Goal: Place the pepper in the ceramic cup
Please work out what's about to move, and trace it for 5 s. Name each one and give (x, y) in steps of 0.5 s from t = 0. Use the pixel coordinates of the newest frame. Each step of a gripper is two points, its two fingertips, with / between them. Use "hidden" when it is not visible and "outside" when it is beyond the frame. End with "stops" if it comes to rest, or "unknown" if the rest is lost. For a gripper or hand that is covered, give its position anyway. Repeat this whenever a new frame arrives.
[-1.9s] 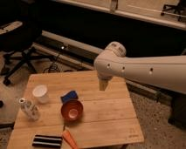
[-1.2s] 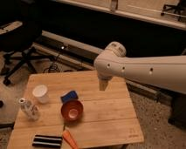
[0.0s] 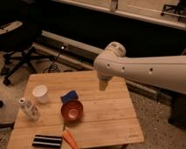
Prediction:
robot's right gripper: (100, 88)/(100, 67) (101, 91)/(100, 70) (97, 104)/(94, 82) (87, 120)/(75, 98) (88, 122)/(69, 108) (89, 121)/(68, 109) (90, 116)/(65, 114) (83, 118)/(59, 128) (80, 121)/(58, 134) (83, 121)/(63, 134) (84, 125)/(65, 138)

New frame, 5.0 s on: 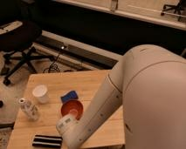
orange pepper: hidden hidden hidden hidden (75, 140) (76, 139) (76, 138) (75, 138) (71, 139) hidden hidden
robot's right gripper: (84, 125)/(65, 138) (82, 128)/(63, 142) (81, 129)/(62, 143) (77, 131)/(64, 140) (77, 130)/(65, 139) (77, 131)/(64, 140) (77, 130)/(65, 138) (74, 132)/(68, 136) (65, 130)/(60, 133) (39, 120)/(32, 124) (21, 102)/(14, 106)

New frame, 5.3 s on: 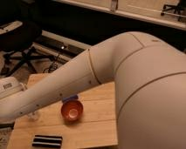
orange pepper: hidden hidden hidden hidden hidden (20, 63) (25, 67) (30, 72) (31, 76) (31, 80) (34, 82)
robot's right gripper: (18, 93)/(11, 96) (12, 79)/(4, 82) (11, 77)/(3, 80) (11, 77)/(3, 79) (14, 62)/(7, 64) (13, 60)/(6, 63) (19, 63)/(13, 66) (25, 68)/(19, 71) (25, 71)/(20, 74) (25, 77)/(20, 80) (29, 76)/(21, 81)

